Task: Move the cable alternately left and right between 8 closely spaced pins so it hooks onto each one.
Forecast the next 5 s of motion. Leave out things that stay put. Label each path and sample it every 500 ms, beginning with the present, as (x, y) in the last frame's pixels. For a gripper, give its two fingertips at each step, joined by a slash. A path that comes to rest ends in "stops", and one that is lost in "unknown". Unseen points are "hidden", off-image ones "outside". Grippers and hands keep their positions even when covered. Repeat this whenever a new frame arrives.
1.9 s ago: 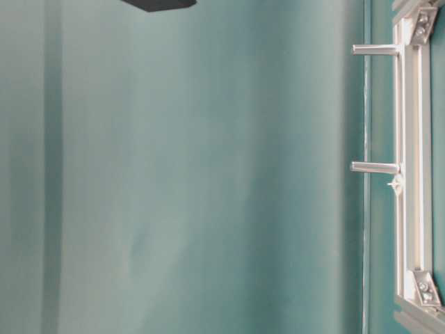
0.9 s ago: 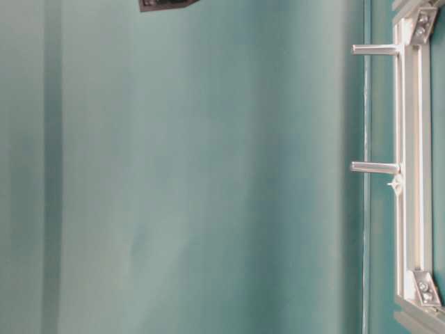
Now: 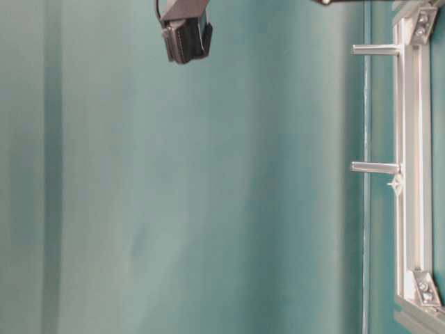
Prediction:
robot's right gripper: (418, 1)/outside (444, 84)/(441, 72) outside outside outside outside outside outside outside outside outside

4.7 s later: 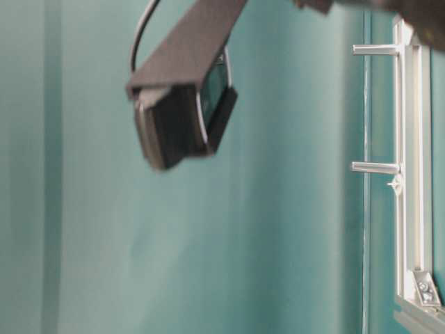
robot's right gripper: outside outside outside outside outside outside outside outside outside outside (414, 295)/(416, 276)

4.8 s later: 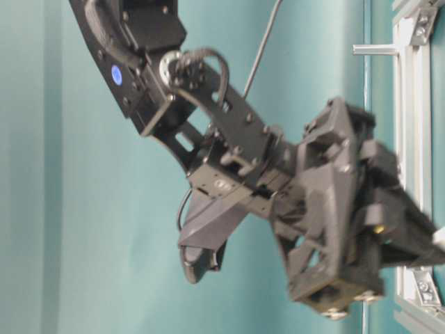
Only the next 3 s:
robot's right gripper: (435, 275)/(435, 256) outside/(422, 319) outside outside outside outside outside

